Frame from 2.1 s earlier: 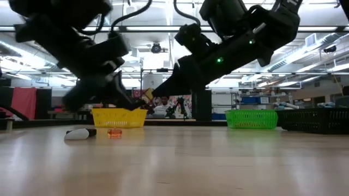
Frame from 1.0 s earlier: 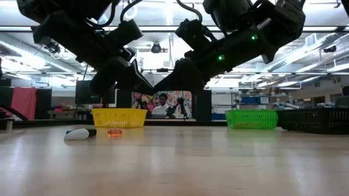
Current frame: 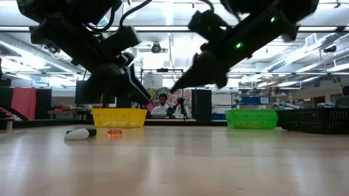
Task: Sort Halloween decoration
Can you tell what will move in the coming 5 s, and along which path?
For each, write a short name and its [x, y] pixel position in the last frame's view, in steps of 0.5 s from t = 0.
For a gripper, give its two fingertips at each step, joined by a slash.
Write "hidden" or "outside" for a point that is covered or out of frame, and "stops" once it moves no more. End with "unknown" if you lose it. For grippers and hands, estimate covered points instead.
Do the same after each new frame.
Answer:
small orange decoration: [171, 91] [246, 99] [308, 99] hidden hidden hidden hidden hidden hidden hidden hidden
black cylindrical decoration: [88, 132] [88, 132] [88, 132] [88, 132] [88, 132] [88, 132] [88, 132] hidden hidden hidden [104, 105]
robot's left gripper: [149, 98]/[148, 102] [149, 97]/[149, 101] [149, 97]/[149, 101] [149, 97]/[149, 101] [132, 90]/[129, 94] [96, 111]/[86, 114] [92, 119]/[85, 121] [97, 128]/[89, 130] [84, 134]/[77, 135] [79, 135]/[79, 135] [101, 108]/[101, 108]
robot's right gripper: [175, 87]/[176, 86] [246, 93]/[247, 93] [306, 91]/[308, 90] [308, 93]/[312, 90] [273, 78]/[277, 76] [210, 48]/[212, 52] [199, 73]/[201, 77] [195, 63]/[197, 67] stops

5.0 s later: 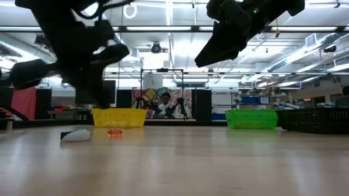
black cylindrical decoration: [104, 105] [157, 68] [174, 51] [183, 38] [186, 33] [191, 39] [237, 91] [297, 101] hidden hidden hidden
robot's left gripper: [101, 108]/[101, 108] [157, 72]/[157, 72] [177, 52]/[177, 52] [183, 39]/[183, 39] [184, 37]/[184, 37] [182, 42]/[183, 43] [171, 62]/[172, 63] [169, 66]/[169, 67] [142, 91]/[138, 93] [103, 97]/[95, 97] [73, 104]/[63, 103]
robot's right gripper: [197, 63]/[199, 66] [186, 36]/[186, 39] [182, 26]/[183, 28] [182, 26]/[183, 27] [183, 27]/[183, 27] [186, 35]/[187, 35] [230, 91]/[230, 90] [291, 103]/[291, 101] [307, 106]/[308, 102] [288, 92]/[290, 88] [212, 66]/[215, 67]

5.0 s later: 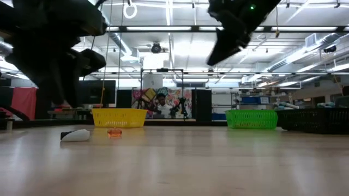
black toy finger: [70, 135] [70, 135] [70, 135] [70, 135] [70, 135] [75, 135] [82, 135] [89, 135] [93, 134] [95, 134] [98, 134]
robot's left gripper: [73, 104]/[63, 103] [63, 101]/[52, 100] [72, 98]/[58, 98] [62, 102]/[46, 103] [59, 109]/[43, 110] [68, 119]/[57, 121] [71, 134]/[61, 138] [73, 138]/[71, 140] [83, 131]/[83, 131] [85, 128]/[85, 129] [93, 130]/[89, 134]
robot's right gripper: [212, 66]/[215, 67] [189, 56]/[191, 61] [174, 35]/[178, 47] [148, 56]/[154, 63] [148, 60]/[156, 66] [152, 69]/[158, 73] [152, 71]/[159, 74] [152, 71]/[159, 75] [155, 77]/[159, 79] stops

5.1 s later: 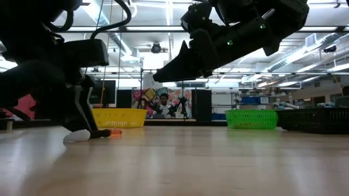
black toy finger: [99, 134] [105, 120] [126, 96] [145, 76] [153, 67] [153, 68] [153, 68] [182, 73] [248, 80] [303, 97] [314, 102]
robot's left gripper: [94, 134]/[90, 138] [92, 136]/[92, 136] [123, 95]/[123, 95] [148, 73]/[148, 73] [150, 68]/[150, 68] [149, 69]/[149, 69] [146, 74]/[145, 76] [140, 82]/[139, 85] [135, 88]/[134, 91] [130, 95]/[128, 97] [105, 91]/[100, 91]
robot's right gripper: [156, 78]/[160, 80] [155, 78]/[159, 80] [149, 61]/[153, 66] [150, 58]/[152, 61] [154, 68]/[155, 67] [154, 68]/[155, 68] [154, 68]/[155, 68] [172, 81]/[173, 79] [244, 80]/[246, 80] [304, 95]/[306, 93] [307, 95]/[310, 92]

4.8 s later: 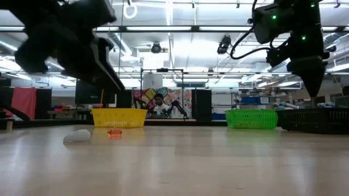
white toy finger: [77, 136] [77, 136] [77, 136] [77, 136] [79, 135] [77, 129] [85, 109] [101, 93] [121, 85] [134, 84] [134, 86]
robot's left gripper: [122, 90]/[119, 92] [86, 101]/[78, 101] [83, 117]/[67, 120] [87, 132]/[74, 138] [81, 142]/[76, 144] [79, 137]/[78, 138] [89, 110]/[88, 111] [100, 96]/[99, 97] [122, 86]/[122, 87] [135, 86]/[135, 87] [136, 87]/[136, 87]
robot's right gripper: [315, 96]/[317, 92] [261, 74]/[265, 72] [196, 58]/[199, 58] [188, 77]/[192, 75] [187, 75]/[190, 74] [189, 77]/[192, 75] [194, 81]/[196, 80] [189, 85]/[193, 87] [182, 74]/[187, 77] stops

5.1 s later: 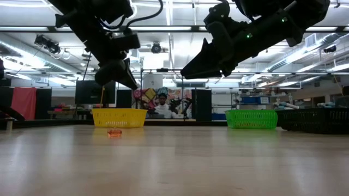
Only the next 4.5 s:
white toy finger: [134, 86] [126, 91] [123, 105] hidden hidden hidden hidden hidden hidden hidden
robot's left gripper: [136, 87]/[136, 88] [129, 90]/[129, 91] [127, 93]/[129, 96] [137, 92]/[138, 95] [127, 100]/[126, 104] [109, 107]/[101, 108] [117, 115]/[110, 115] [120, 133]/[112, 136] [117, 139]/[112, 141] [119, 138]/[115, 139]
robot's right gripper: [182, 74]/[186, 78] [183, 74]/[187, 77] [182, 72]/[186, 76] [179, 68]/[182, 72] [175, 61]/[178, 67] [173, 53]/[175, 60] [174, 58]/[177, 64] [176, 60]/[178, 65] stops

